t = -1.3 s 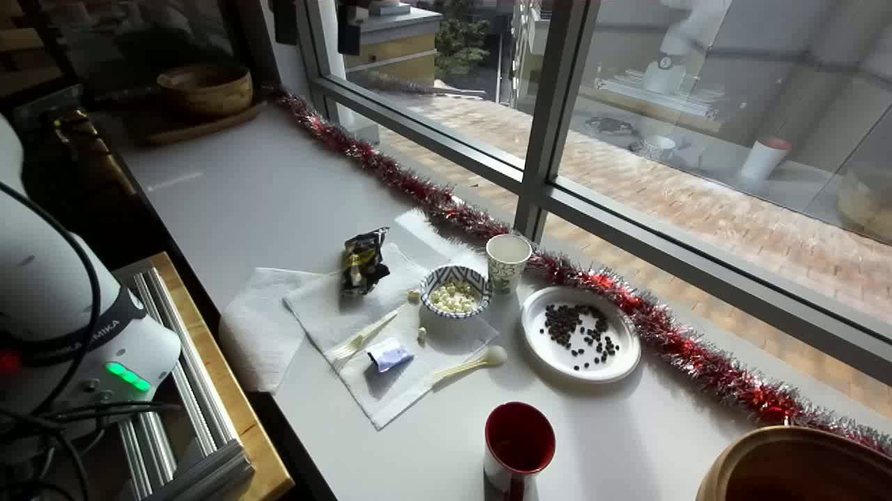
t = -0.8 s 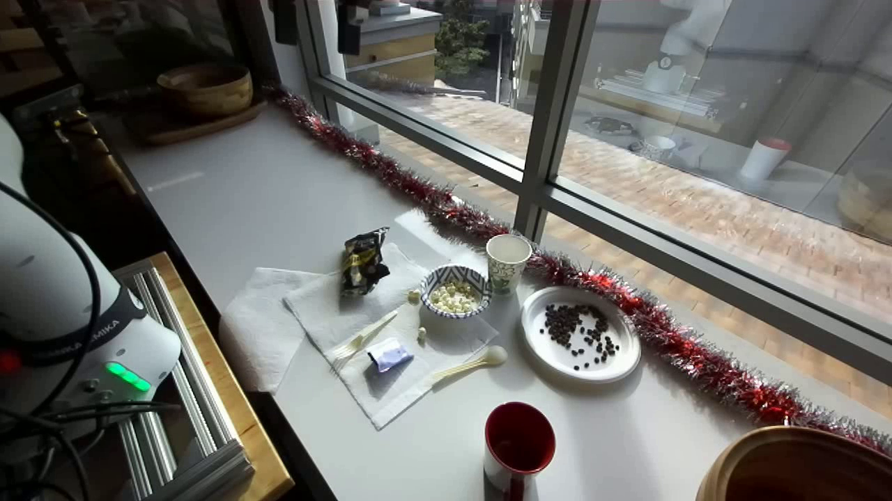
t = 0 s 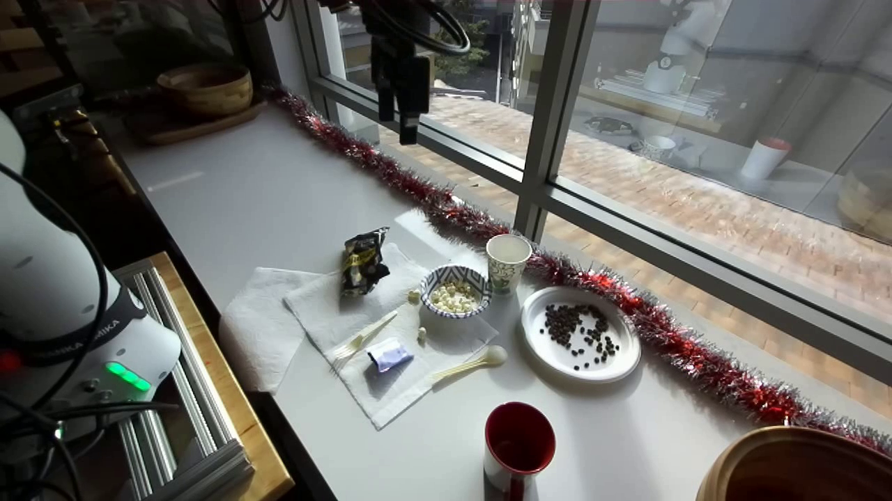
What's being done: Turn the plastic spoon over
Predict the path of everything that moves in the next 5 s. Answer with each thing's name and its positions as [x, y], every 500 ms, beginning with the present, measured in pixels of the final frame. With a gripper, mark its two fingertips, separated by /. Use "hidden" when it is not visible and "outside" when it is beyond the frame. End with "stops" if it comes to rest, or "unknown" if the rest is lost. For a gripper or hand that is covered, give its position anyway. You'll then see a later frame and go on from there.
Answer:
gripper: [408, 142]/[389, 121] [435, 223]/[431, 193] [432, 298]/[433, 266] [429, 347]/[432, 315] [428, 354]/[431, 321] [437, 351]/[435, 321] [449, 375]/[443, 347] [450, 389]/[444, 367] [454, 391]/[446, 369] [450, 392]/[445, 376] [452, 392]/[448, 379]

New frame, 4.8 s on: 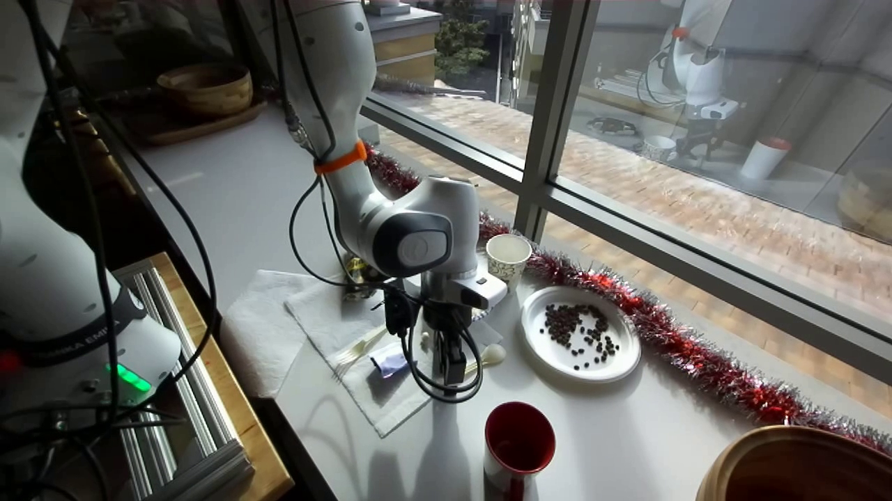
cream plastic spoon: [470, 365] [476, 370] [481, 373] [485, 374] [485, 373] [478, 368] [475, 363] [476, 361] [470, 359] hidden hidden
small purple packet: [392, 362] [394, 366] [397, 370] [399, 374] [400, 378] [396, 381] [394, 380] [393, 378] [387, 376] [383, 375] [380, 374]
patterned bowl of popcorn: [459, 298] [462, 303] [465, 308] [468, 312] [470, 315] [471, 316] [470, 316] [470, 316] [470, 316] hidden hidden
gripper: [451, 393]/[447, 379] [454, 391]/[450, 380] [457, 389]/[454, 383] [458, 386]/[457, 383] [457, 387]/[456, 384] [449, 378]/[448, 375] [445, 373]/[444, 370] [447, 372]/[446, 368] [434, 368]/[433, 363] [423, 372]/[422, 366] [421, 381]/[418, 364]

